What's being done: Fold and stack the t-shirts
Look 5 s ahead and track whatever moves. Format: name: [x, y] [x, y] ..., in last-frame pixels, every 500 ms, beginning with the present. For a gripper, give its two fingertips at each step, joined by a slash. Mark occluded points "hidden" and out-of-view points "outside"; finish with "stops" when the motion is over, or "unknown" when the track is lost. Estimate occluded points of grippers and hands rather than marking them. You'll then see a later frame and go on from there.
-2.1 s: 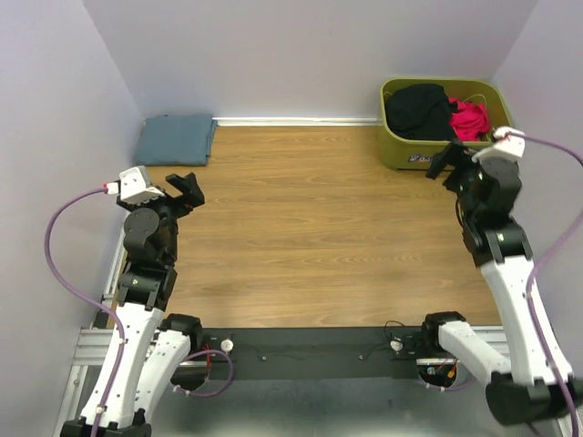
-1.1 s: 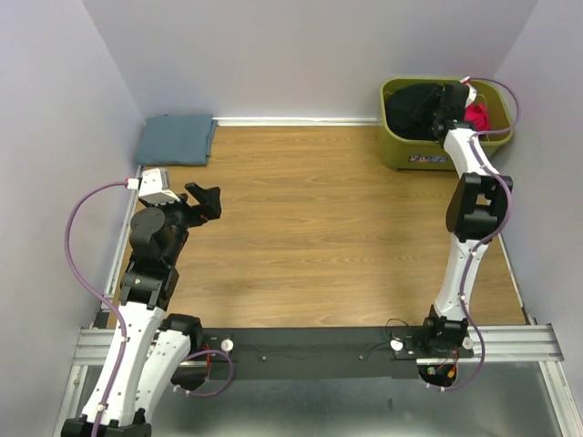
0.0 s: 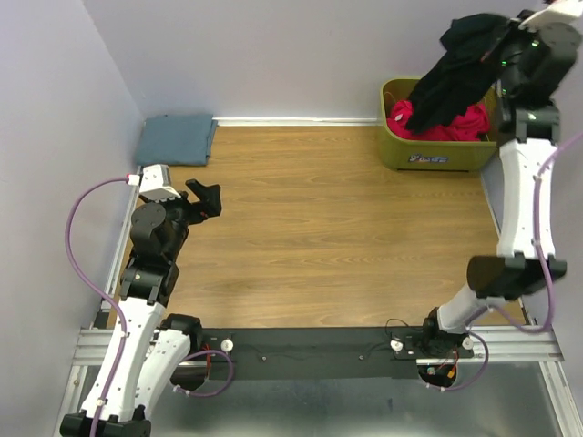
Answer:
black t-shirt: [459, 73] [470, 137] [305, 232] [288, 229] [290, 231] [297, 230] [308, 213] stops
robot's left gripper: [188, 190]/[218, 185] [187, 184]/[217, 179] [187, 191]/[217, 186] [210, 212]/[236, 207] [229, 231]/[255, 225] [232, 221]/[250, 217] [246, 165]/[267, 166] [249, 197]/[277, 196] [277, 263]/[298, 263] [285, 266]/[304, 267] [279, 266]/[279, 266]
robot's right gripper: [498, 29]/[498, 29] [470, 46]/[470, 46] [261, 217]/[266, 212] [314, 198]/[329, 195] [333, 225]/[343, 225] [359, 235]/[361, 235] [365, 255]/[367, 256] [362, 236]/[374, 238] [364, 237]/[378, 239] [365, 239]/[379, 241] [365, 245]/[380, 247]

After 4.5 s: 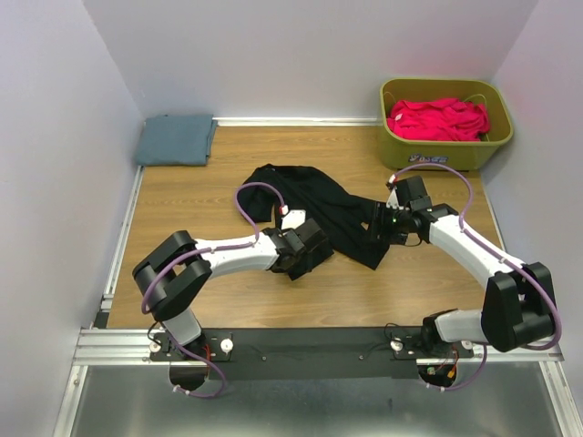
black t-shirt: [308, 213] [307, 213] [306, 211] [302, 211] [300, 214] [319, 222] [333, 233] [328, 237] [327, 234] [324, 227] [309, 222]
robot's left gripper: [285, 266]/[304, 267] [279, 266]/[279, 266] [248, 227]/[248, 227] [215, 210]/[215, 210] [214, 206]/[214, 206] [330, 246]/[330, 246] [371, 224]/[387, 246] [241, 231]/[266, 227] [235, 232]/[258, 229] [245, 227]/[258, 227] [220, 197]/[220, 197]
robot's right gripper: [365, 239]/[379, 241] [365, 245]/[380, 247] [366, 253]/[379, 255] [373, 253]/[373, 253] [389, 188]/[389, 188] [380, 203]/[382, 204] [381, 202]/[389, 203] [359, 246]/[366, 247] [359, 238]/[365, 240] [362, 229]/[368, 231] [370, 221]/[375, 223]

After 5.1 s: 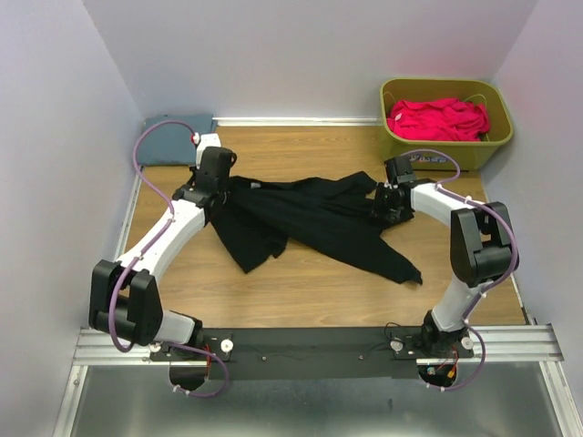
black t-shirt: [306, 220] [297, 214] [301, 209] [305, 205] [309, 202] [313, 202] [314, 202] [315, 202] [315, 202] [317, 203] [320, 205]
robot's left gripper: [210, 187]/[210, 187] [204, 165]/[204, 165] [195, 143]/[217, 138] [190, 211]/[213, 205] [198, 217]/[220, 211] [218, 238]/[239, 233] [232, 246]/[253, 242] [235, 249]/[255, 246] [238, 254]/[256, 251] [249, 247]/[250, 246] [239, 223]/[239, 223]
robot's right gripper: [371, 219]/[376, 221] [374, 211]/[381, 213] [336, 213]/[348, 211] [316, 247]/[328, 243] [360, 227]/[373, 229] [300, 241]/[312, 241] [276, 252]/[289, 252] [281, 251]/[281, 251] [283, 246]/[283, 246] [284, 248]/[284, 248] [295, 245]/[295, 245]

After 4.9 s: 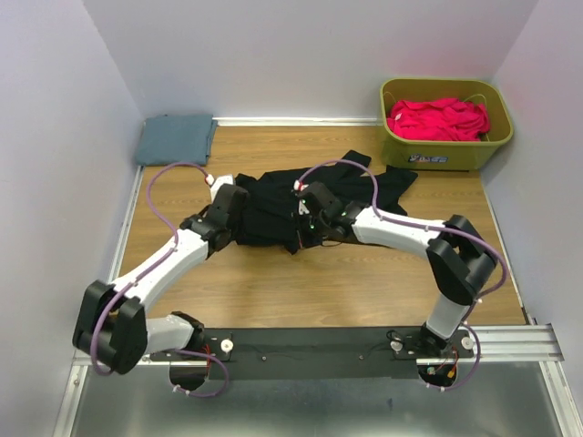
black t-shirt: [320, 205] [320, 209] [320, 213] [318, 213] [315, 213] [315, 213] [315, 213] [315, 213] [314, 214] [309, 220] [308, 221]
robot's left gripper: [239, 229]/[239, 229] [240, 227]/[240, 227] [236, 226]/[254, 225] [239, 227]/[250, 226] [228, 206]/[244, 204] [193, 191]/[218, 183] [163, 217]/[192, 204] [166, 218]/[193, 204] [166, 217]/[193, 203] [175, 214]/[202, 203] [229, 220]/[255, 215]
robot's right gripper: [294, 247]/[294, 247] [299, 262]/[299, 262] [317, 243]/[325, 241] [324, 236]/[332, 234] [326, 227]/[335, 225] [270, 250]/[278, 241] [250, 264]/[257, 251] [254, 262]/[258, 255] [252, 265]/[252, 265] [267, 271]/[273, 260] [331, 231]/[342, 226]

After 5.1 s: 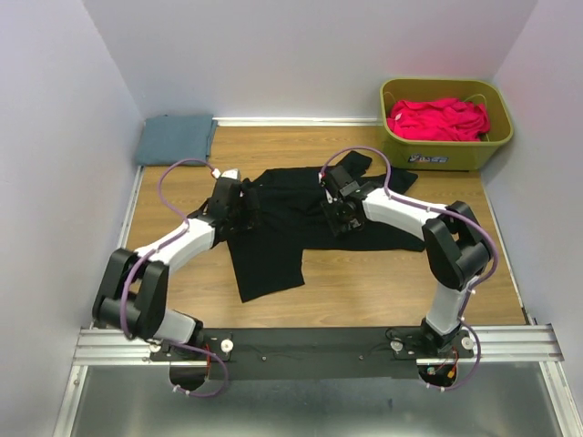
black t-shirt: [308, 221] [309, 215] [312, 211] [312, 210] [312, 210] [313, 210] [313, 208] stops
robot's left gripper: [234, 222]/[260, 218] [237, 214]/[262, 209] [223, 223]/[250, 217] [229, 257]/[251, 252] [237, 267]/[253, 264] [250, 267]/[255, 267] [244, 252]/[244, 252] [218, 222]/[218, 222] [223, 218]/[223, 218] stops
robot's right gripper: [335, 232]/[346, 227] [337, 224]/[349, 220] [343, 216]/[360, 212] [359, 213]/[388, 212] [366, 219]/[396, 219] [368, 218]/[399, 219] [385, 224]/[415, 230] [402, 245]/[424, 261] [403, 251]/[417, 273] [408, 250]/[417, 270] [415, 251]/[419, 266]

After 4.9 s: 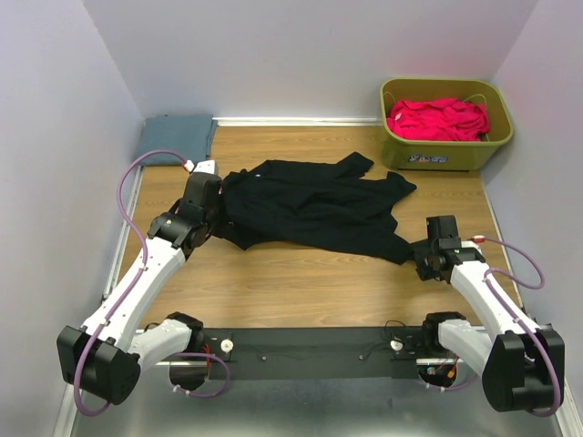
black t-shirt: [312, 205] [312, 205] [312, 205] [312, 204] [311, 204] [311, 204] [311, 202] [315, 179] [234, 128] [258, 168] [281, 208]
robot's left gripper: [224, 217]/[224, 217] [224, 217]/[224, 217] [223, 217]/[223, 217] [223, 216]/[223, 216] [223, 215]/[223, 215] [222, 215]/[222, 215] [216, 211]/[216, 211] [171, 125]/[171, 125] [2, 94]/[2, 94] [13, 103]/[13, 103] [201, 141]/[201, 141]
robot's right gripper: [413, 251]/[418, 267] [419, 255]/[421, 262] [427, 247]/[427, 247] [417, 243]/[424, 254] [414, 251]/[420, 263] [420, 252]/[422, 255] [425, 245]/[425, 245] [436, 151]/[436, 151] [480, 73]/[480, 73] [491, 93]/[491, 93] [422, 169]/[422, 169]

